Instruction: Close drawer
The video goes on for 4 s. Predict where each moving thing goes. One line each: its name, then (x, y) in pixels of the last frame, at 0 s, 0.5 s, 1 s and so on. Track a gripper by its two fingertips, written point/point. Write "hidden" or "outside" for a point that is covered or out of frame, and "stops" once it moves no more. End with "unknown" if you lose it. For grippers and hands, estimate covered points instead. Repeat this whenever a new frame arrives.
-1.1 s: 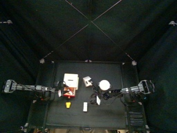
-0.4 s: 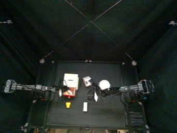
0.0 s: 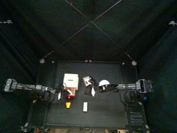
red wooden drawer: (70, 92) (70, 92) (70, 92) (70, 91) (70, 91) (70, 90) (70, 88) (71, 86) (71, 85)
left gripper: (68, 93)/(68, 92) (69, 99)/(70, 97) (69, 98)/(70, 97) (69, 98)/(70, 97) (70, 98)/(70, 97) (70, 96)/(70, 95) (70, 94)/(70, 93) (70, 92)/(70, 90) (71, 90)/(71, 89)
right gripper: (84, 94)/(84, 92) (76, 80)/(76, 79) (73, 76)/(73, 74) (74, 76)/(74, 75) stops

